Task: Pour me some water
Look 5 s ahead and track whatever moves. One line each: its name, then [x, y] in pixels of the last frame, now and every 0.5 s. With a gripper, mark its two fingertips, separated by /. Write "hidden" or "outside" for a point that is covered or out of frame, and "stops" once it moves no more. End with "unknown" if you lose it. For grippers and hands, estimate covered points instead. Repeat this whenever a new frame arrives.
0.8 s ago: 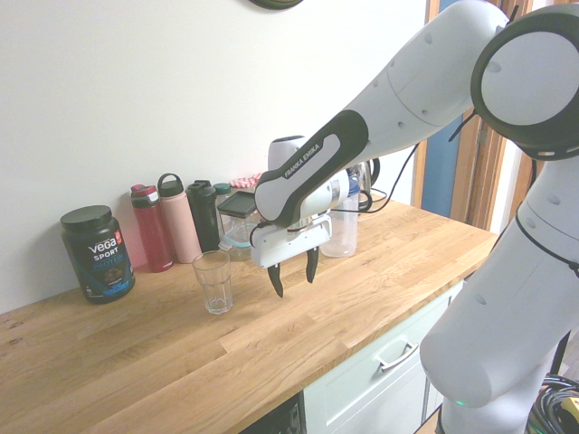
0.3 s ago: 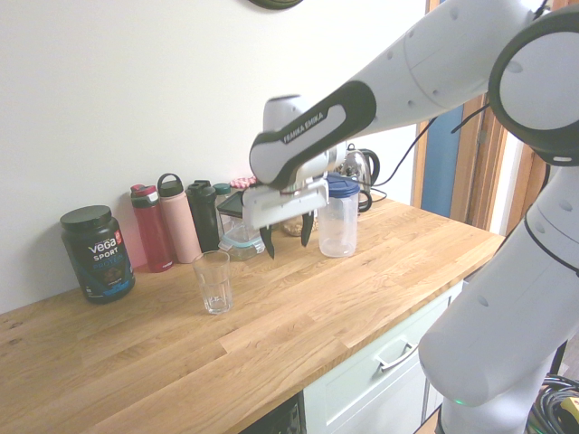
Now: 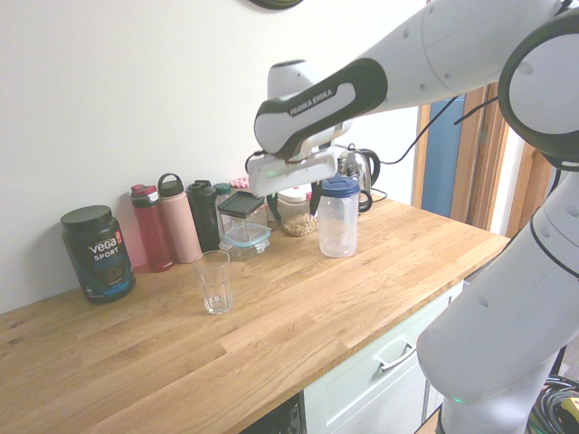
clear pitcher with blue lid: [337, 217] [337, 217] [337, 217] [337, 217] [337, 217] [335, 217] [331, 215] [323, 206] [297, 216] [271, 226] [260, 229]
robot gripper: [280, 225]/[312, 216] [315, 188]/[349, 181] [327, 203]/[360, 196] [332, 218]/[364, 211] [330, 218]/[356, 214] [334, 216]/[351, 213] [338, 214]/[349, 211] [332, 203]/[346, 198] [310, 206]/[318, 201] [288, 209]/[291, 203] [278, 204]/[277, 199]

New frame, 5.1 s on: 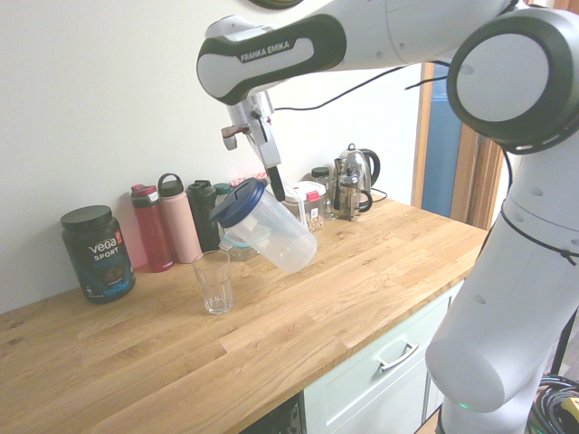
clear pitcher with blue lid: [263, 227] [267, 234] [252, 238] [258, 235] [263, 224] [268, 211] [278, 202] [305, 209] [320, 204] [330, 208] [329, 218]
robot gripper: [281, 201]/[280, 196] [275, 210]/[274, 205] [258, 213]/[258, 207] [263, 213]/[263, 206] [271, 199]/[271, 193] [280, 185]/[279, 180] [297, 179]/[298, 175] [324, 194]/[330, 189] [335, 199]/[345, 195] [341, 209]/[351, 204] [339, 219]/[350, 214]

